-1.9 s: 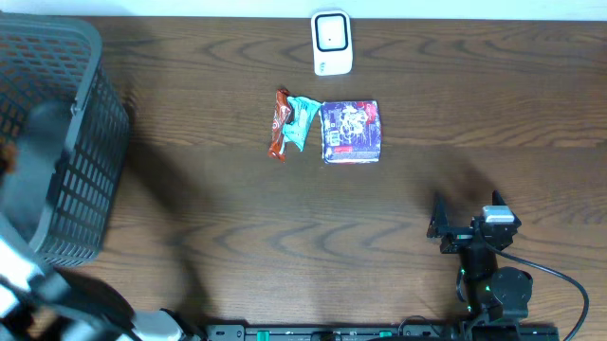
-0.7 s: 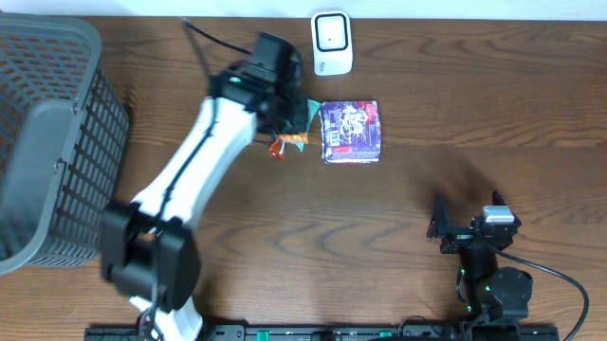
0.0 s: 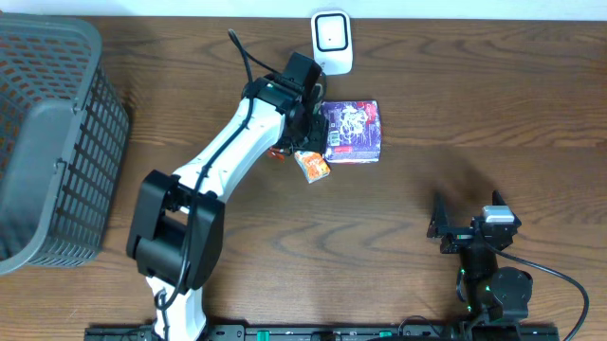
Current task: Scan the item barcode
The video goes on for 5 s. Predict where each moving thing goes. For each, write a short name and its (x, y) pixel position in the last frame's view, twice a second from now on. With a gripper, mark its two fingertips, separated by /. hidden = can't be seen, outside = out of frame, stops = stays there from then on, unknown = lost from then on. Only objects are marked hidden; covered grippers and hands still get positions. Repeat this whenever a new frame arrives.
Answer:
robot's left gripper: (298, 140)/(324, 143) (232, 114)/(281, 116) (155, 132)/(204, 114) stops
robot's right gripper: (439, 193)/(491, 192) (439, 193)/(491, 192) (439, 193)/(491, 192) (439, 193)/(491, 192) (439, 193)/(491, 192) (439, 193)/(491, 192) (403, 210)/(438, 192) (419, 232)/(442, 191) (419, 175)/(465, 148) (385, 138)/(424, 130) (365, 133)/(399, 129)

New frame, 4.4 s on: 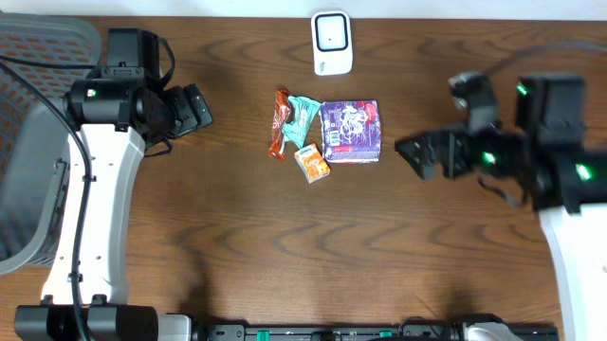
purple and red pouch: (351, 132) (351, 132) (351, 132) (351, 132) (361, 129) (371, 127) (435, 128) (422, 131) (407, 133) (389, 133) (378, 133)
robot's right gripper: (396, 142)/(438, 131) (366, 134)/(401, 129) (373, 124)/(412, 118) (370, 118)/(398, 117) (362, 132)/(381, 137) (374, 134)/(374, 134) (449, 119)/(449, 119) (421, 128)/(429, 127) (344, 130)/(384, 121) (395, 100)/(436, 103) (391, 122)/(416, 129)

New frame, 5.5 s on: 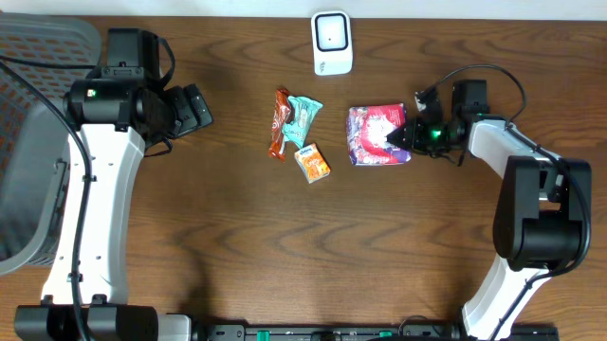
purple and red pouch: (378, 134) (356, 72) (342, 31) (346, 26) (426, 48) (535, 85) (563, 105) (564, 110) stops
robot's right gripper: (389, 138)/(392, 140) (365, 73)/(365, 73) (352, 20)/(352, 20) (351, 36)/(351, 36) (436, 42)/(436, 42) (561, 101)/(561, 101) (584, 75)/(587, 98) (524, 37)/(540, 60) (380, 71)/(410, 83) (314, 115)/(352, 111) (305, 154)/(335, 147)

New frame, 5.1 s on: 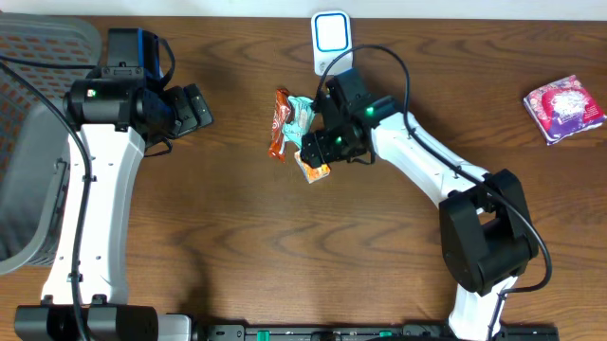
small orange packet: (312, 163) hidden hidden hidden (312, 163) (313, 161) (320, 154) (334, 158) (346, 167) (351, 171) (351, 171)
robot's right gripper: (302, 157)/(331, 150) (311, 171)/(335, 166) (299, 164)/(320, 156) (297, 172)/(316, 161) (297, 177)/(315, 167) (310, 172)/(310, 172) (317, 159)/(317, 159) (338, 153)/(338, 153) (365, 179)/(370, 181) (367, 158)/(386, 165) (348, 164)/(380, 171)

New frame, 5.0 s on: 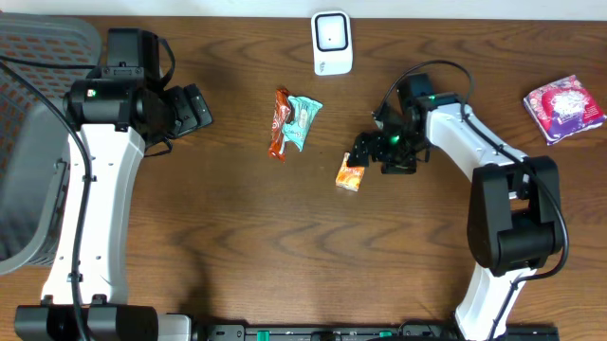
small orange packet: (351, 171) (351, 171) (351, 171) (340, 168) (332, 162) (363, 139) (362, 141) (350, 157) (351, 163) (360, 125) (346, 73)
robot's right gripper: (348, 164)/(380, 171) (350, 164)/(376, 170) (350, 165)/(366, 169) (350, 170)/(355, 172) (336, 159)/(336, 159) (368, 137)/(368, 137) (367, 138)/(367, 138) (352, 154)/(352, 154) (354, 160)/(354, 160) (365, 120)/(365, 120) (349, 72)/(349, 72)

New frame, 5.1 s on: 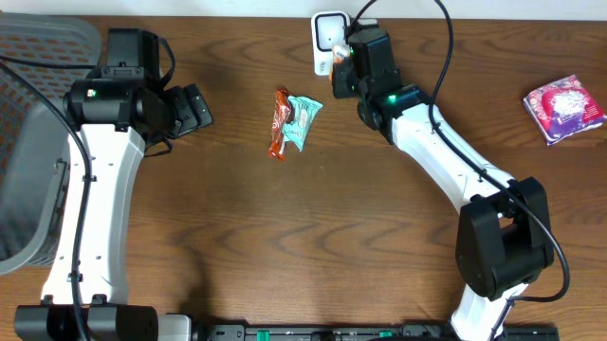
small orange packet: (341, 63) (332, 21) hidden hidden hidden hidden (508, 106) (493, 116) (493, 116) (500, 125) (511, 144)
robot's right gripper: (346, 62)/(346, 62) (339, 20)/(339, 20) (349, 37)/(349, 37) (345, 25)/(345, 25) (377, 36)/(377, 36) (505, 69)/(505, 69) (509, 84)/(555, 93) (481, 86)/(495, 89) (472, 99)/(472, 99) (493, 115)/(493, 115) (525, 135)/(525, 135)

